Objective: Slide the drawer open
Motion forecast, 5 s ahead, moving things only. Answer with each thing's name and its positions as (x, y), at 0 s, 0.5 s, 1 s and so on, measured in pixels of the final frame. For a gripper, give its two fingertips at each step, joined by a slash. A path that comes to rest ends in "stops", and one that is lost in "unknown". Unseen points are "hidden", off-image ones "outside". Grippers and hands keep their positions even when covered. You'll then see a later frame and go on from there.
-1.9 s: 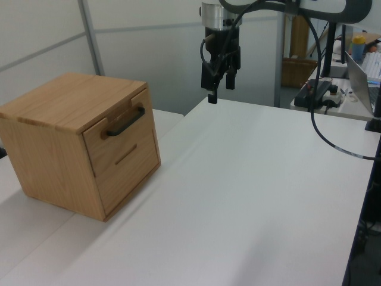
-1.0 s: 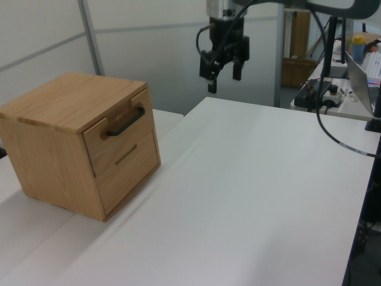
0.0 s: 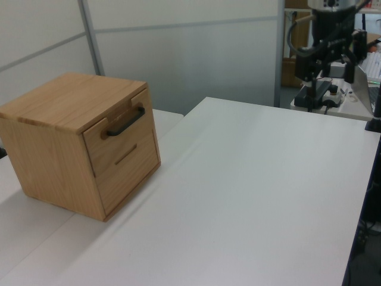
wooden drawer with black handle: (95, 126) (95, 126) (95, 126) (95, 126) (95, 126) (95, 126) (95, 126) (97, 127) (104, 128) (117, 131) (139, 136)
gripper: (349, 82)/(313, 95) (338, 112)/(297, 119) (280, 120)/(245, 112) (223, 118)/(195, 102) (176, 117)/(153, 97) (154, 124)/(134, 104) (148, 132)/(131, 116) (138, 126)/(132, 121) (139, 125)/(135, 122) (166, 128)/(161, 126) (192, 134)/(188, 133)

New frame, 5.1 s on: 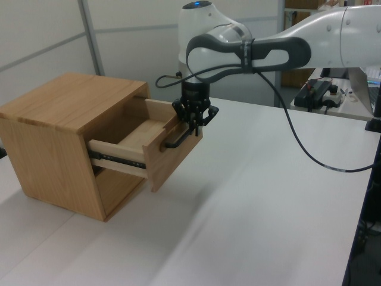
wooden drawer with black handle: (143, 136) (157, 139) (160, 141) stops
gripper: (198, 134)/(193, 133) (214, 134)/(209, 133) (220, 131)/(215, 130) (209, 114)/(206, 113) (208, 83)/(188, 75) (219, 67)/(186, 58) (248, 70)/(217, 73) (254, 66)/(235, 80) (252, 72)/(238, 88) (242, 81)/(228, 94) (243, 80)/(225, 93)

